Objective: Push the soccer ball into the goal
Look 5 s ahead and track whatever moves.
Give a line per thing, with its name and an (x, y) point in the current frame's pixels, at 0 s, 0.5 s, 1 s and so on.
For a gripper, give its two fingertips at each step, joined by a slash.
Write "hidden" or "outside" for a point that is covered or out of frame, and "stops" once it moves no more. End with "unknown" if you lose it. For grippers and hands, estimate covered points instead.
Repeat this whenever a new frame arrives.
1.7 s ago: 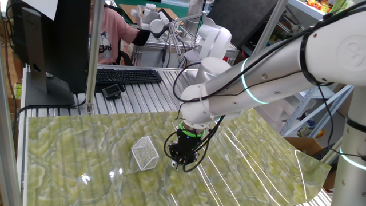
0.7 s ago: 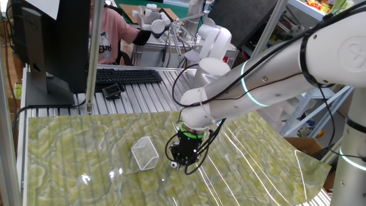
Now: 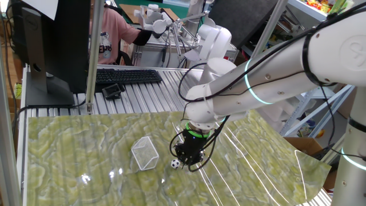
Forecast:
small black and white soccer ball: (175, 164) (175, 162) (174, 161) (174, 159) (173, 159) (173, 158) (173, 159) (174, 159) (174, 160) (173, 158) (171, 155)
gripper: (182, 169)/(182, 169) (182, 167)/(182, 167) (181, 166)/(181, 166) (177, 167)/(177, 167) (176, 166)/(176, 166) (178, 164)/(178, 164) (178, 164)/(178, 164) (182, 163)/(182, 163) (180, 164)/(180, 164) (178, 163)/(178, 163) (174, 163)/(174, 163)

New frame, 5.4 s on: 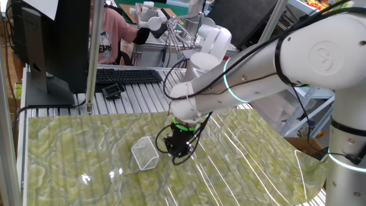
small black and white soccer ball: (171, 154) (170, 153) (170, 153) (170, 153) (168, 151) (162, 147) (159, 146) stops
gripper: (173, 162)/(173, 162) (173, 159)/(173, 159) (176, 158)/(176, 158) (178, 156)/(178, 156) (176, 157)/(176, 157) (173, 158)/(173, 158) (172, 157)/(172, 157) (170, 154)/(170, 154) stops

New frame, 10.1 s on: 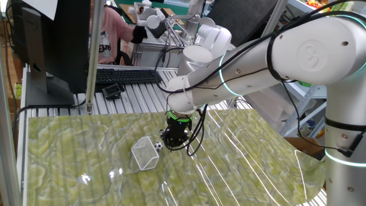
gripper: (170, 152)/(170, 152) (171, 153)/(171, 153) (170, 152)/(170, 152) (170, 152)/(170, 152) (170, 152)/(170, 152) (170, 149)/(170, 149) (170, 147)/(170, 147) (168, 146)/(168, 146) (166, 147)/(166, 147) (165, 148)/(165, 148) (162, 149)/(162, 149)

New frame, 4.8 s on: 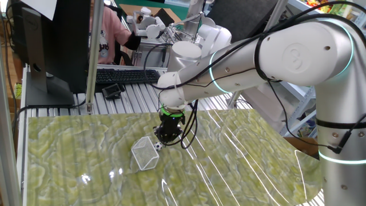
small black and white soccer ball: (158, 146) (154, 146) (152, 145) (149, 144) (148, 142) (145, 140) stops
gripper: (164, 148)/(164, 148) (161, 150)/(161, 150) (156, 153)/(156, 153) (155, 149)/(155, 149) (157, 148)/(157, 148) (158, 146)/(158, 146) (158, 143)/(158, 143) (157, 141)/(157, 141) (159, 131)/(159, 131) stops

